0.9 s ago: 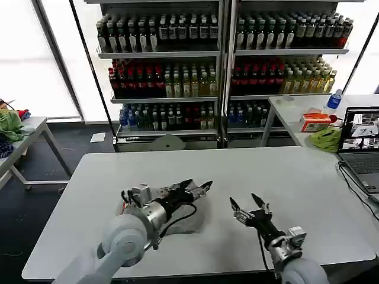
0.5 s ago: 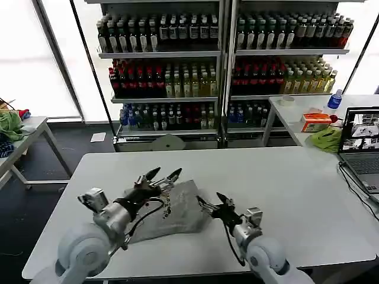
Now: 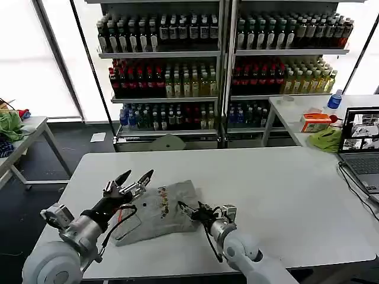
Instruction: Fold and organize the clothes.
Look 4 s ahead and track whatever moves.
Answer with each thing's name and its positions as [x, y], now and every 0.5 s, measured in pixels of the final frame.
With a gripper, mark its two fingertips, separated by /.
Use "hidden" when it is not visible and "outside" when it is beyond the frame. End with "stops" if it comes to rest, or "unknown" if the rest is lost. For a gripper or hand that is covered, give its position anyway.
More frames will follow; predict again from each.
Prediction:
folded gray polo shirt: [159, 212] [156, 212] [182, 213] [205, 214] stops
robot's left gripper: [134, 171]/[153, 171] [124, 177]/[143, 176] [125, 179]/[144, 178] [126, 182]/[145, 181] [127, 182]/[146, 182] [123, 186]/[142, 185] [120, 187]/[140, 185] [110, 186]/[131, 184] [90, 189]/[115, 189]
robot's right gripper: [186, 202]/[186, 202] [185, 202]/[185, 202] [206, 206]/[206, 206] [230, 208]/[246, 209] [241, 189]/[260, 187] [208, 187]/[226, 180] [202, 198]/[219, 189] [213, 176]/[232, 169] [248, 179]/[269, 174]

